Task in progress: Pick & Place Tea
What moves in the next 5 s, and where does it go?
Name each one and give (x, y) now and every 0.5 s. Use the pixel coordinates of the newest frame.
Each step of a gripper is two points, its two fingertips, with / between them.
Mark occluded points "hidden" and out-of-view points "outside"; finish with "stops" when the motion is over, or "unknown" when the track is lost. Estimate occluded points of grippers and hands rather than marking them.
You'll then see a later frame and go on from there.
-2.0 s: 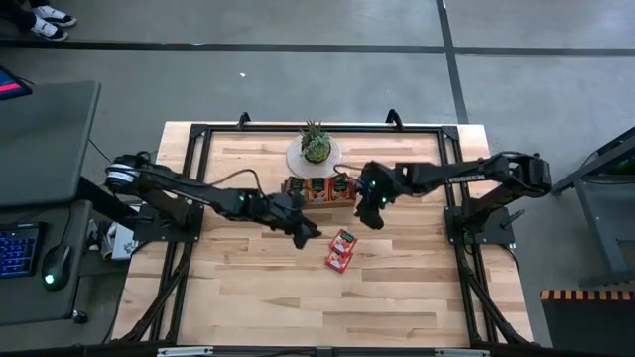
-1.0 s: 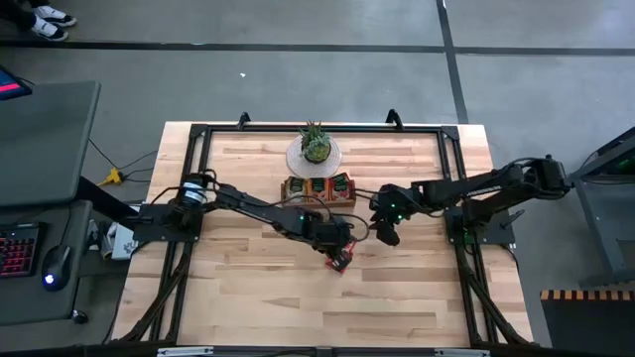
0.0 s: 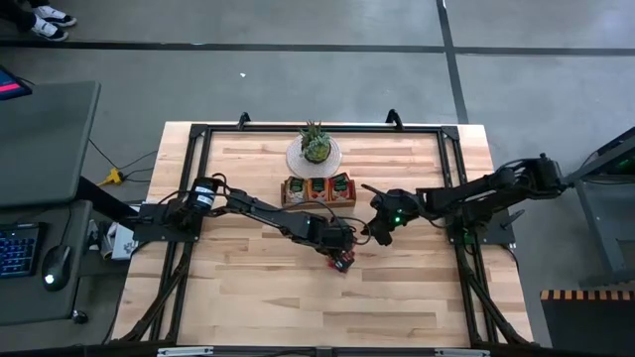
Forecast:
red tea bag: (343, 242) (343, 242) (346, 243) (348, 244) (349, 244) (349, 244) (350, 244) (354, 242) (353, 207) (346, 181) (340, 181)
small black plastic piece: (383, 237) (376, 239) (372, 239) (370, 240) (369, 241) (370, 243) (372, 244) (379, 242) (388, 218) (382, 195) (370, 194)
robot's left gripper: (337, 252)/(337, 252) (337, 252)/(337, 252) (338, 252)/(338, 252) (344, 254)/(344, 254) (343, 255)/(343, 255) (343, 255)/(343, 255) (344, 255)/(344, 256) (332, 247)/(335, 254) (317, 228)/(321, 236) (305, 206)/(310, 214) (293, 204)/(298, 212)
robot's right gripper: (361, 234)/(363, 230) (355, 241)/(358, 237) (354, 244)/(359, 240) (357, 247)/(362, 243) (362, 251)/(367, 246) (363, 249)/(365, 247) (364, 247)/(364, 247) (363, 242)/(363, 242) (361, 212)/(361, 212) (356, 171)/(356, 171) (347, 178)/(347, 178)

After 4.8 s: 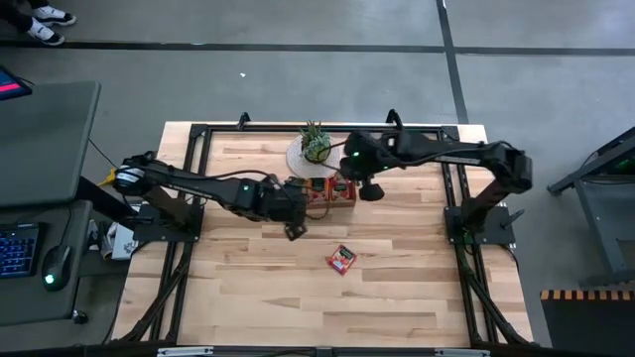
small black plastic piece: (372, 192) (366, 197) (365, 200) (366, 199) (366, 199) (381, 200) (397, 231) (395, 248) (385, 251) (375, 255) (375, 256)
robot's left gripper: (298, 200)/(303, 208) (293, 212)/(297, 219) (297, 214)/(301, 221) (298, 215)/(302, 222) (305, 218)/(310, 224) (324, 237)/(328, 241) (337, 253)/(342, 259) (335, 264)/(340, 270) stops
robot's right gripper: (349, 173)/(349, 173) (345, 182)/(345, 182) (346, 187)/(346, 187) (347, 190)/(347, 190) (349, 189)/(347, 182) (356, 192)/(356, 184) (371, 226)/(371, 219) (369, 244)/(369, 238) (359, 251)/(360, 246) (353, 260)/(354, 256) (352, 260)/(353, 256)

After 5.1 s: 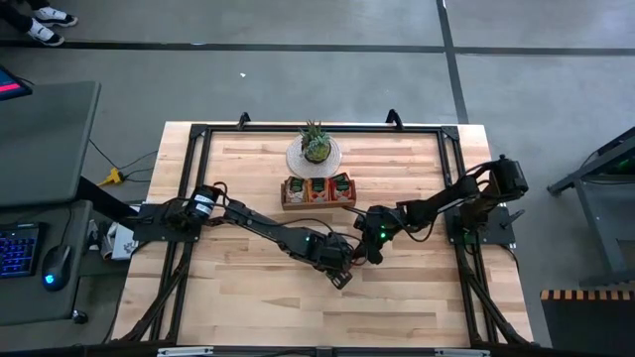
red tea bag: (343, 259) (345, 259) (352, 255) (366, 236) (367, 215) (359, 205) (351, 195) (343, 185) (341, 187) stops
small black plastic piece: (375, 256) (376, 257) (383, 255) (404, 244) (392, 260) (399, 263) (406, 267) (414, 271) stops
robot's left gripper: (333, 262)/(339, 268) (330, 259)/(335, 266) (313, 250)/(318, 257) (303, 223)/(308, 230) (276, 193)/(276, 199) (258, 183)/(256, 189) (256, 184)/(254, 190) (255, 183)/(252, 189) (255, 183)/(252, 190) (255, 188)/(251, 195) (255, 194)/(252, 201)
robot's right gripper: (352, 259)/(353, 257) (354, 259)/(354, 259) (359, 254)/(359, 254) (375, 236)/(375, 236) (376, 216)/(376, 216) (363, 192)/(363, 192) (356, 187)/(356, 187) (350, 181)/(350, 181) (347, 184)/(347, 184) stops

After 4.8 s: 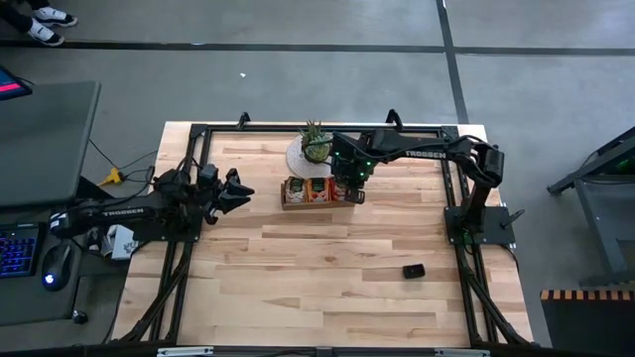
robot's right gripper: (347, 187)/(347, 187) (345, 192)/(345, 192) (345, 191)/(345, 191) (343, 191)/(343, 191) (342, 198)/(343, 191) (344, 195)/(345, 182) (359, 181)/(359, 167) (391, 165)/(391, 148) (419, 174)/(419, 161) (431, 181)/(429, 168) (431, 180)/(427, 167)

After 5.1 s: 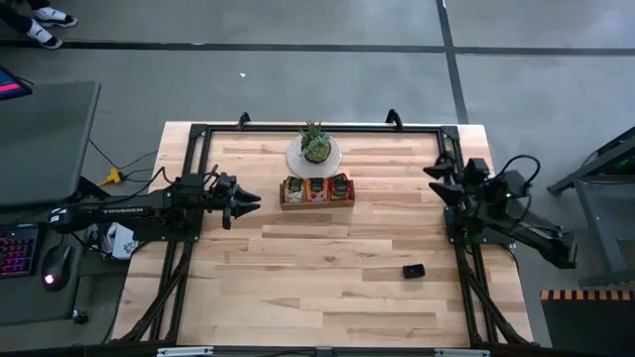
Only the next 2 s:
robot's right gripper: (430, 183)/(425, 170) (417, 187)/(413, 175) (406, 182)/(407, 172) stops

